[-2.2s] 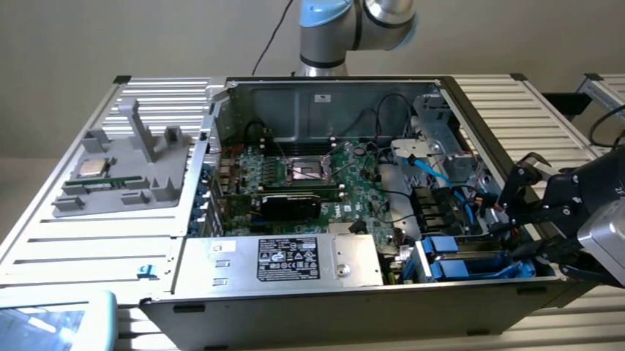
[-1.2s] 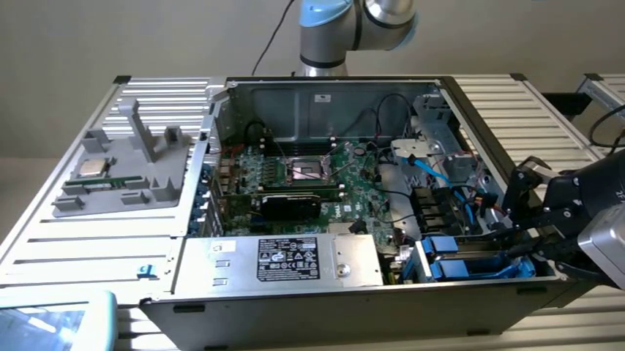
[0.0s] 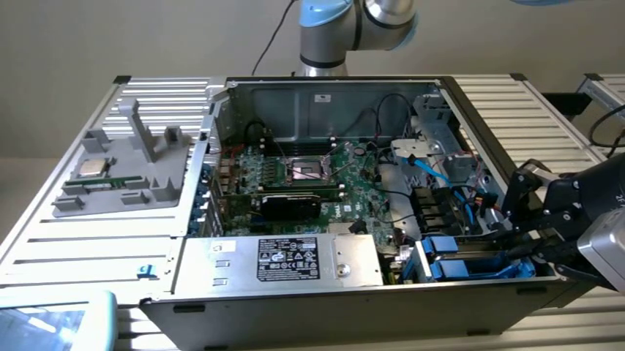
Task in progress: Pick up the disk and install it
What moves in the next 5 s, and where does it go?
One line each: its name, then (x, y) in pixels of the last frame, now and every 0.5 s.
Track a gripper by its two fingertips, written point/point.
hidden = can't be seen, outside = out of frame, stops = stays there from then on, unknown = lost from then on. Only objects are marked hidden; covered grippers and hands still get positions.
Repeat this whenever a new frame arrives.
gripper: (501, 236)/(514, 250) (500, 236)/(513, 250) (502, 238)/(511, 248) (504, 241)/(509, 245) (506, 239)/(511, 244) (510, 233)/(514, 238) (510, 234)/(514, 239) (510, 229)/(514, 234) (511, 231)/(516, 236) (512, 232)/(517, 236) (507, 227)/(513, 231)

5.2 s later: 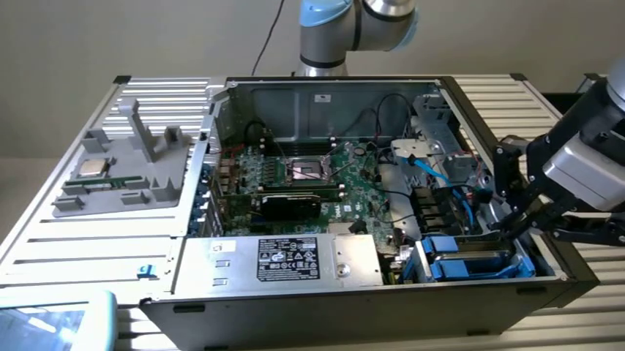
gripper: (506, 226)/(511, 231) (503, 227)/(508, 232) (501, 225)/(507, 230) (498, 221)/(504, 225) (495, 216)/(501, 219) (495, 215)/(500, 219) (495, 214)/(500, 219) (495, 215)/(500, 219) (492, 217)/(497, 221) stops

